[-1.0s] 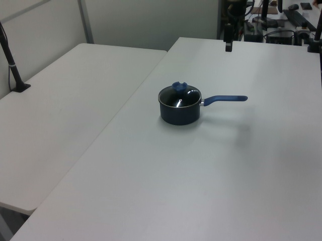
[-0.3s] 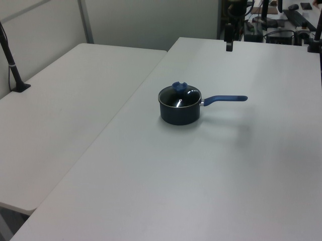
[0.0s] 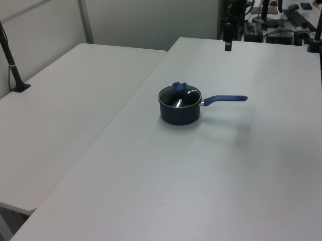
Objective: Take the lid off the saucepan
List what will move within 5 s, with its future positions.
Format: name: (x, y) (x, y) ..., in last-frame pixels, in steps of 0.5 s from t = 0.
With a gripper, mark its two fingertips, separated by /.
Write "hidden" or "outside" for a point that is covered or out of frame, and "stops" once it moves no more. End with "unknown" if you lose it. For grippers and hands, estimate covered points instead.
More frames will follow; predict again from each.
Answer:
glass lid with blue knob: (180, 95) (180, 95) (180, 95) (180, 95) (180, 95) (180, 95) (180, 95) (180, 94) (185, 84) (200, 72) (233, 73)
gripper: (234, 40)/(228, 51) (209, 53)/(205, 64) (187, 67)/(181, 78) (184, 78)/(178, 89) (181, 81)/(175, 92) (181, 82)/(176, 92) (181, 83)/(176, 92) (180, 84)/(176, 92) (184, 77)/(181, 85) (199, 60)/(195, 67) (234, 60)/(232, 68)

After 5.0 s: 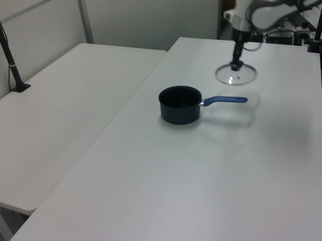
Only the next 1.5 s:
glass lid with blue knob: (236, 73) (246, 92) (238, 101) (238, 101)
gripper: (236, 62)/(234, 70) (245, 82)/(244, 89) (238, 90)/(237, 98) (239, 72)/(235, 83)

